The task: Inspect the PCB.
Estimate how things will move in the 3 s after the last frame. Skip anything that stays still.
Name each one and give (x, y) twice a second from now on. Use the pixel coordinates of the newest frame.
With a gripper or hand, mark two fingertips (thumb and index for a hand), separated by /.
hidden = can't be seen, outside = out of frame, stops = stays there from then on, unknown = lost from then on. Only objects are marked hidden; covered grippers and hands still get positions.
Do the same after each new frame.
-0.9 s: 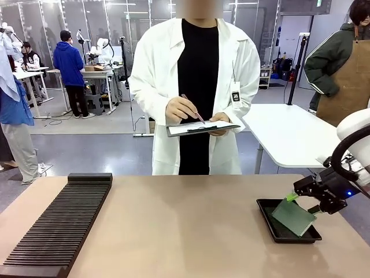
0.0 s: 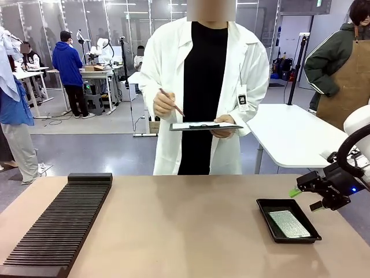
black clipboard with paper: (205, 126) (199, 129) (198, 134) (193, 137) (184, 127) (186, 115) (187, 118)
dark red pen: (172, 103) (139, 104) (135, 112) (144, 110) (163, 107) (175, 107) (180, 111)
hand on the left: (173, 100)/(174, 106) (143, 101)/(139, 105) (136, 108)/(135, 113) (143, 106)/(147, 112) (166, 105)/(162, 110) (182, 104)/(175, 108) (186, 109)/(180, 112)
hand on the right: (214, 120)/(210, 131) (208, 122)/(203, 133) (204, 124)/(203, 136) (199, 126)/(199, 138) (203, 120)/(194, 129) (212, 113)/(198, 123) (214, 115)/(200, 125)
robot's right gripper: (312, 209)/(292, 194) (312, 209)/(293, 195) (312, 209)/(293, 195) (312, 209)/(293, 195) (330, 197)/(315, 175) outside outside

